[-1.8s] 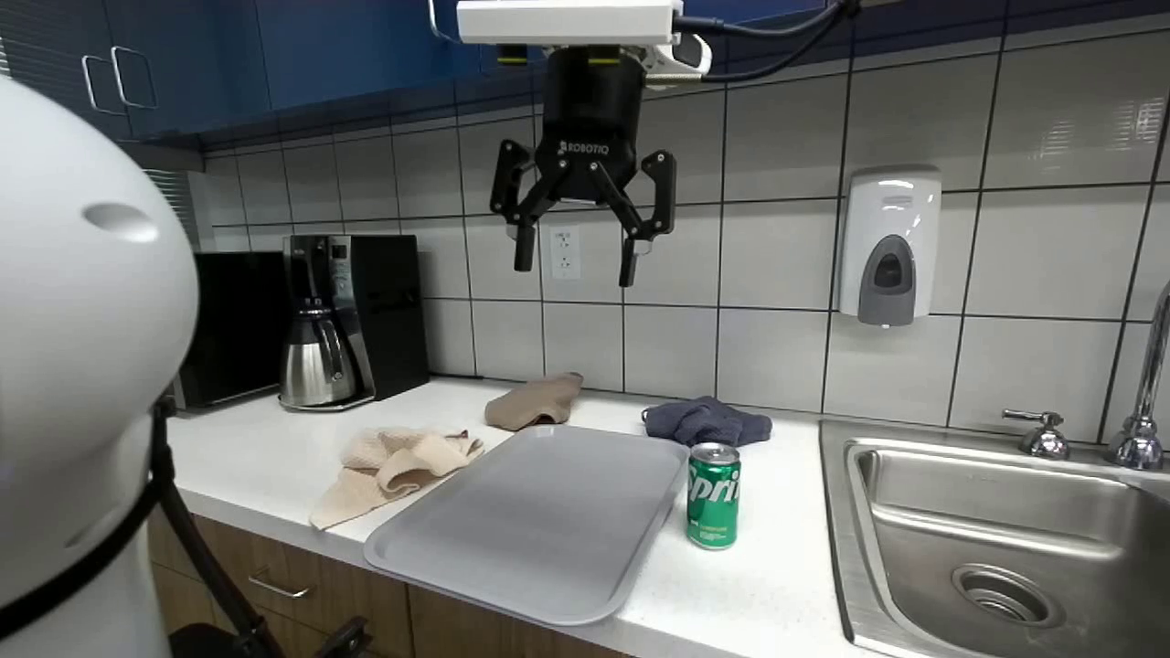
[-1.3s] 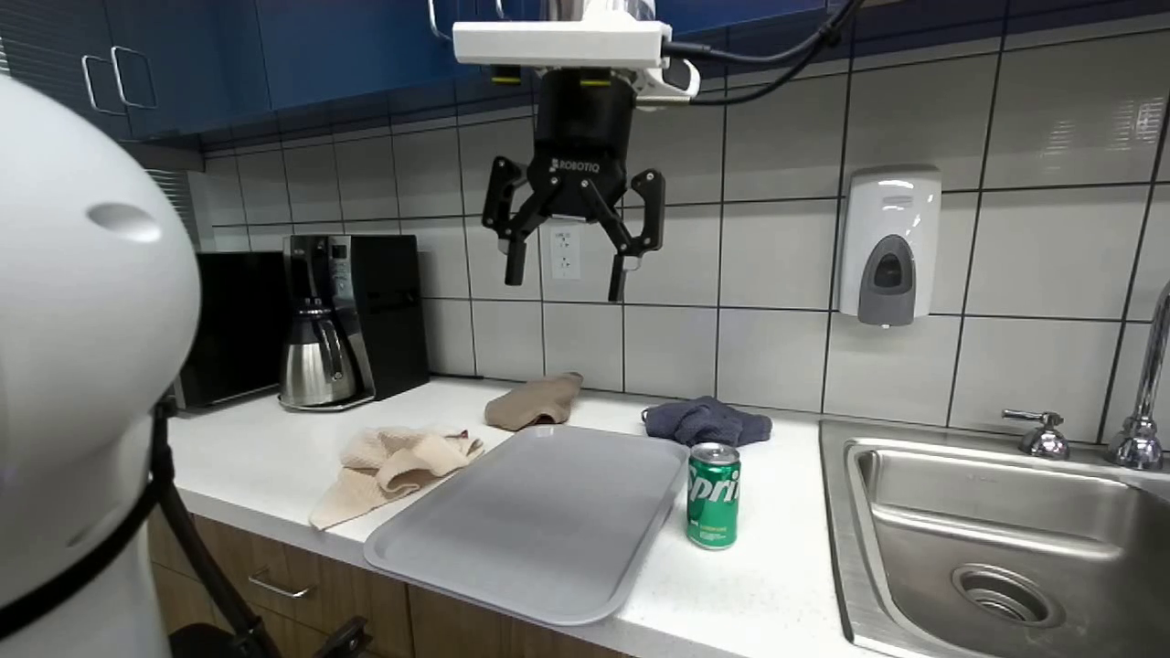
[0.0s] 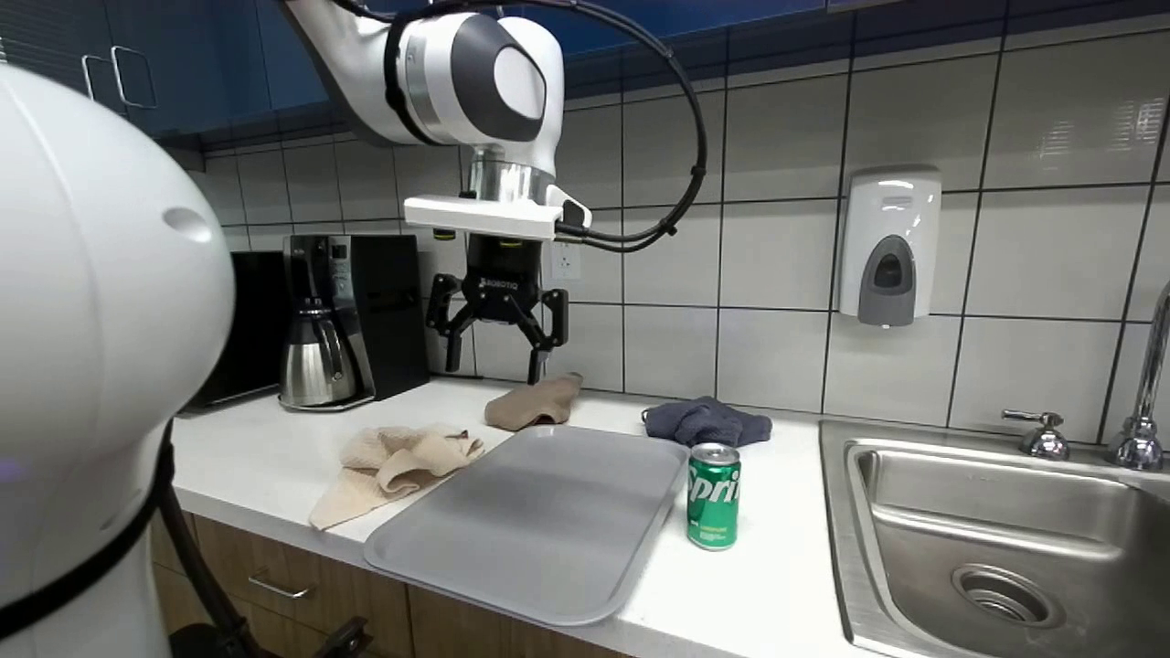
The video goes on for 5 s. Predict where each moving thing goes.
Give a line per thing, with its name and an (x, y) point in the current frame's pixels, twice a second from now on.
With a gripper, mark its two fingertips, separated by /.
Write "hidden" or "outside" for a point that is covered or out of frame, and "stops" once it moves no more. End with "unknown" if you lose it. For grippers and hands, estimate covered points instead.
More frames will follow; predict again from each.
gripper: (533, 382)/(457, 372) (495, 392)/(423, 385) (468, 402)/(400, 397) (456, 421)/(394, 415) (425, 423)/(365, 420) (428, 438)/(369, 436) (411, 448)/(350, 446) (412, 454)/(351, 454) (421, 453)/(362, 455) (428, 457)/(372, 460) (410, 463)/(387, 464)

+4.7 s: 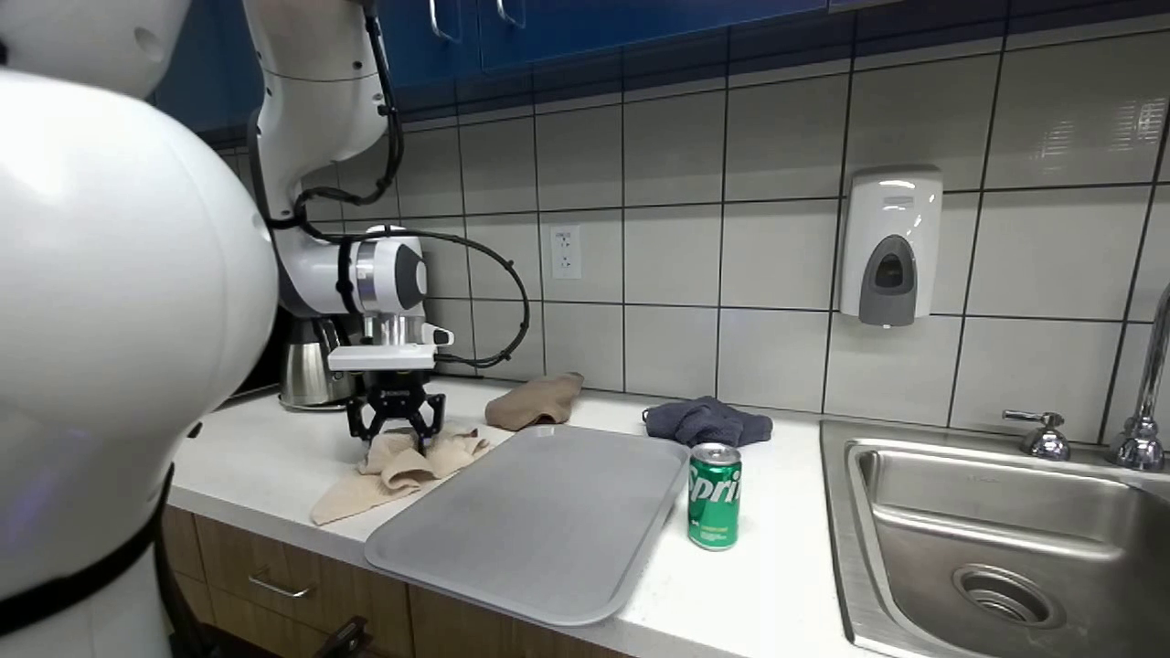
beige cloth: (395, 472) (400, 469) (395, 461) (406, 434) (424, 410) (452, 407) (471, 422) (478, 448) (474, 464) (472, 477) (475, 485)
gripper: (422, 459)/(377, 462) (403, 462)/(391, 463) (392, 435)/(385, 436) (391, 403)/(384, 404) (412, 371)/(405, 372) (442, 364)/(435, 365) (464, 378)/(456, 378) (470, 405)/(462, 405) (468, 425)/(460, 425) (467, 446)/(459, 446) (476, 455)/(468, 454)

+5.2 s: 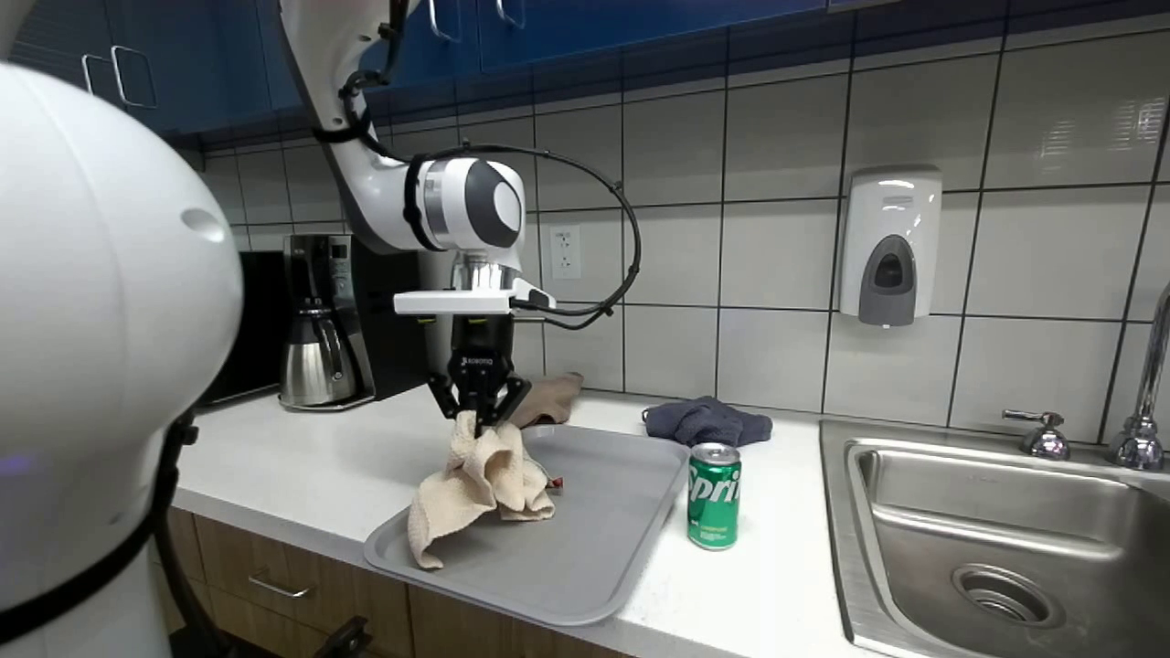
gripper: (479, 457)/(470, 456) (501, 448)/(456, 445) (514, 431)/(451, 428) (521, 413)/(460, 409) (535, 400)/(479, 396) (546, 397)/(494, 394) (550, 397)/(499, 393) (550, 397)/(499, 393) (550, 397)/(499, 393) (555, 403)/(505, 401) (569, 405)/(520, 403)

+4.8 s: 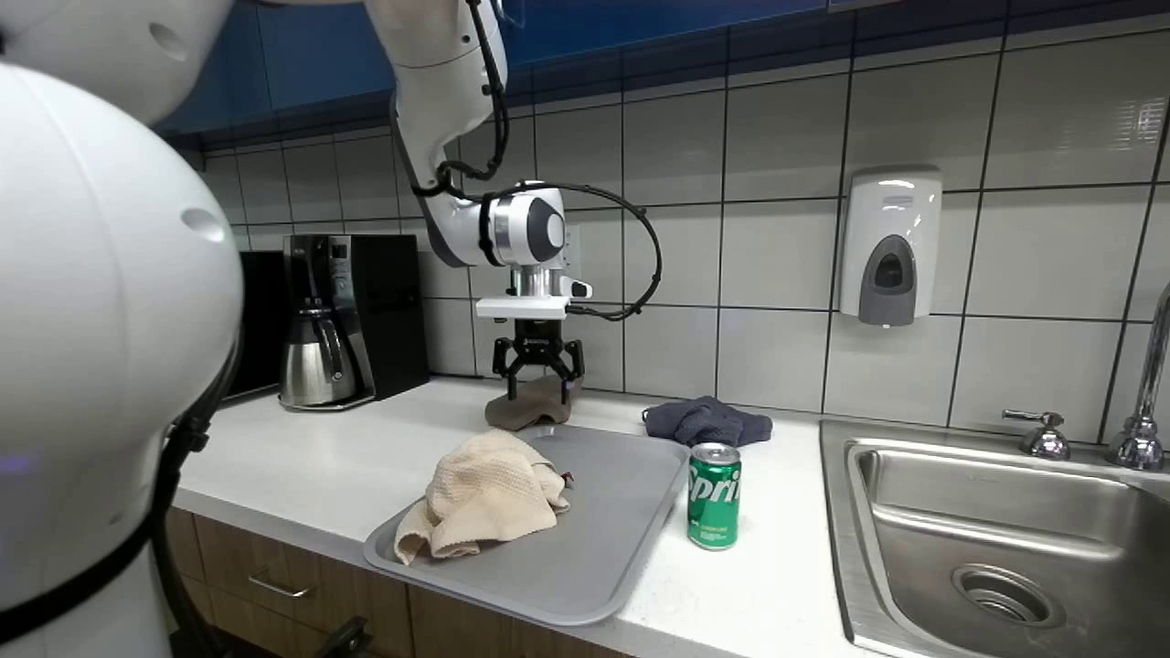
gripper: (564, 403)/(515, 401) (574, 407)/(526, 405) (574, 400)/(528, 399) (574, 408)/(529, 407) (567, 414)/(523, 412) (563, 418)/(521, 416) (541, 416)/(524, 416) (533, 411)/(529, 411) (541, 393)/(537, 393) (549, 383)/(545, 384) (543, 373)/(539, 374)

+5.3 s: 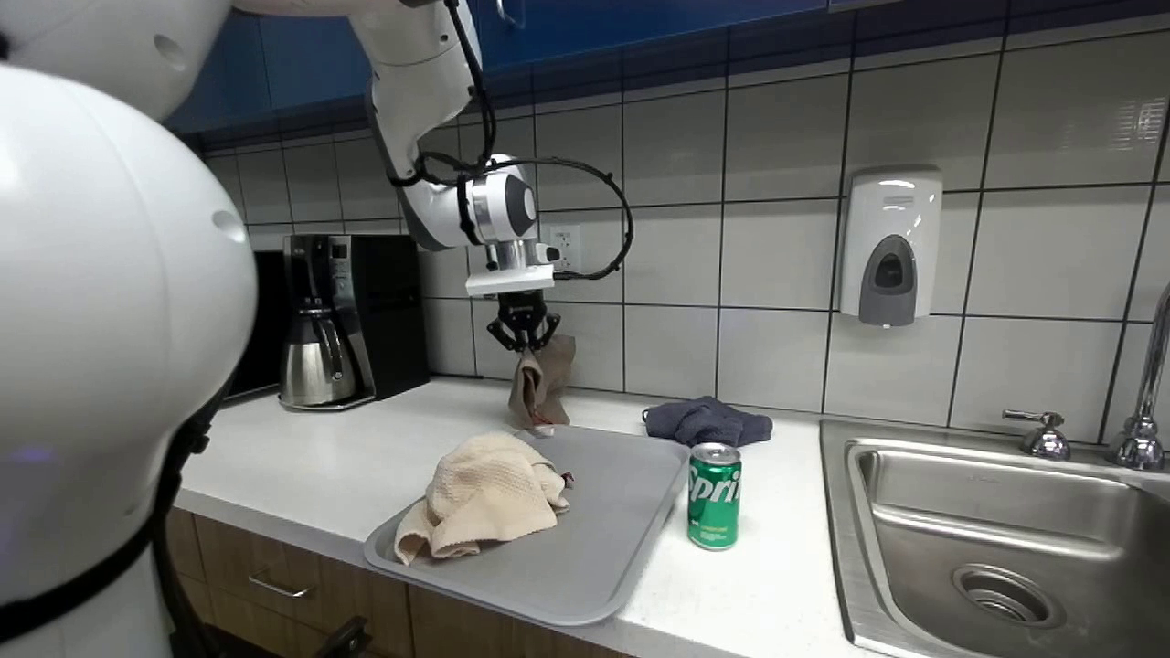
brown cloth: (543, 382) (556, 381) (573, 386) (579, 392) (569, 401) (559, 410) (553, 412) (551, 407) (554, 405) (559, 411) (565, 424)
gripper: (534, 370)/(530, 370) (541, 372)/(536, 372) (560, 376)/(556, 377) (565, 384)/(561, 384) (550, 395)/(546, 395) (537, 407)/(533, 407) (529, 411)/(524, 411) (526, 398)/(522, 397) (527, 382)/(522, 382) (537, 393)/(533, 393) (541, 415)/(537, 415)

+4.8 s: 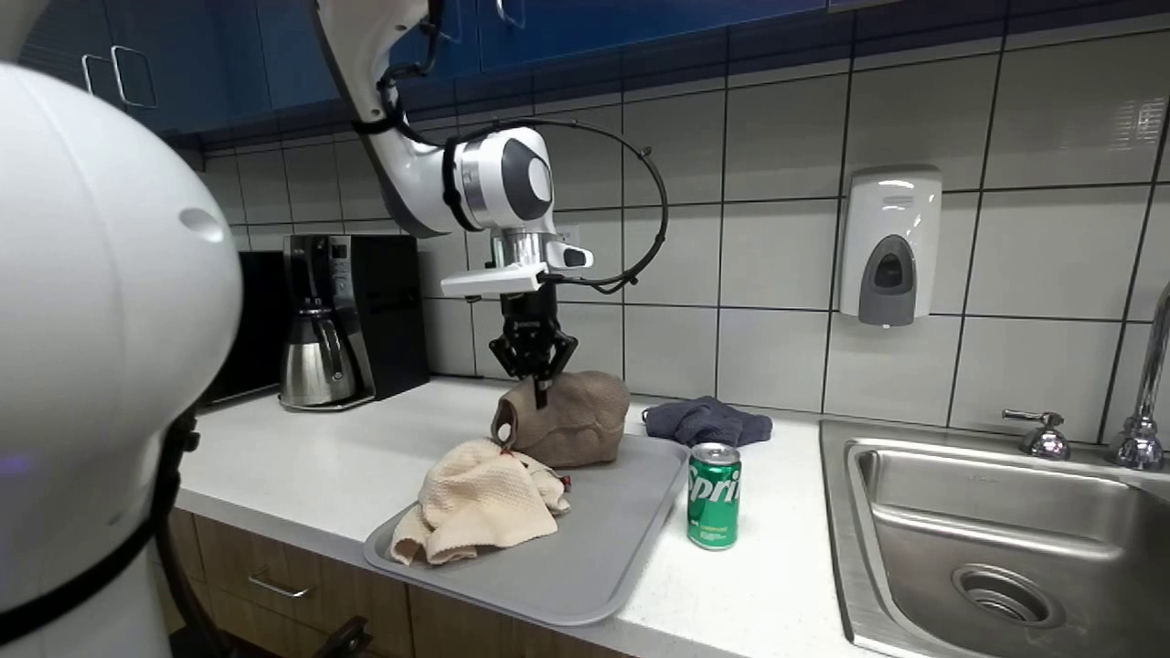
gripper: (541, 407)/(536, 407) (546, 422)/(541, 422) (556, 430)/(551, 430) (569, 428)/(542, 426) (587, 409)/(536, 406) (609, 400)/(558, 397) stops

